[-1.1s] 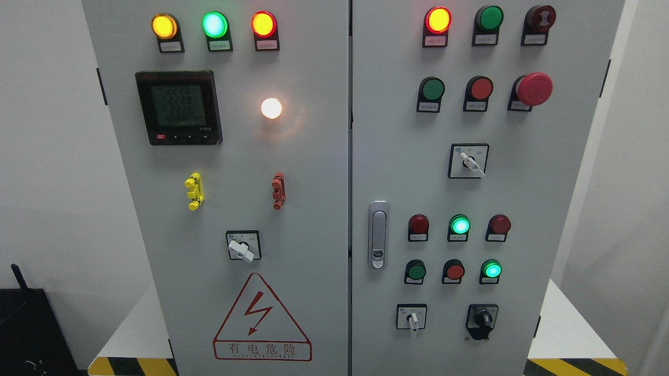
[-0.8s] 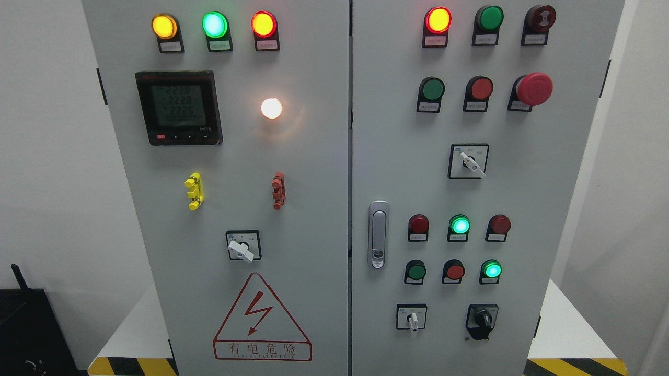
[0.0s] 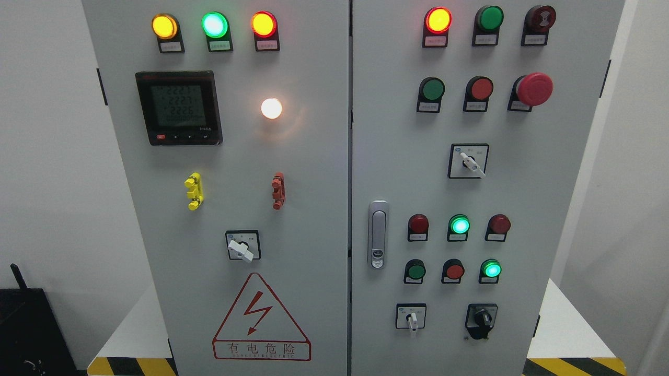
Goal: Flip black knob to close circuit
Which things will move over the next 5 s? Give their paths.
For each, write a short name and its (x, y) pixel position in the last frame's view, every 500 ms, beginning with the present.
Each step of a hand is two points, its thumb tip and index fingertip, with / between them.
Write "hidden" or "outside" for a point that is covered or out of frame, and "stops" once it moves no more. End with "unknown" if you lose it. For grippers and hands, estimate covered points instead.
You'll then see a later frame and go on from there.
right robot hand: outside outside outside outside (488, 374)/(521, 371) (481, 365)/(516, 358) (474, 356)/(511, 345) (470, 348)/(509, 335) (473, 342)/(512, 331) (475, 337)/(515, 327) (478, 333)/(518, 325)

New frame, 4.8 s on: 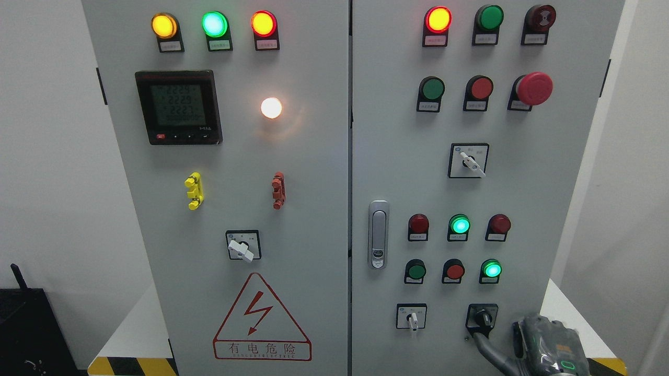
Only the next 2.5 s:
right robot hand: (477, 333)/(516, 325) (481, 334)/(520, 325) (486, 334)/(525, 326) (488, 335)/(526, 327) (480, 338)/(516, 336) (478, 352)/(507, 349)

